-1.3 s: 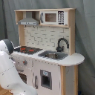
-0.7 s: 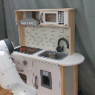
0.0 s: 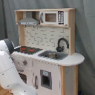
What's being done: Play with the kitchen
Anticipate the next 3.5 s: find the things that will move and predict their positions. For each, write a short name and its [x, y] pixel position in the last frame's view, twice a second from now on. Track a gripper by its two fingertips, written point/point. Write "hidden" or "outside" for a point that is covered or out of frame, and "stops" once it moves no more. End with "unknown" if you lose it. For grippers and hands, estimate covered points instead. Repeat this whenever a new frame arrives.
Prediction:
robot gripper: [12, 61]/[10, 57] [11, 61]/[11, 57] stops

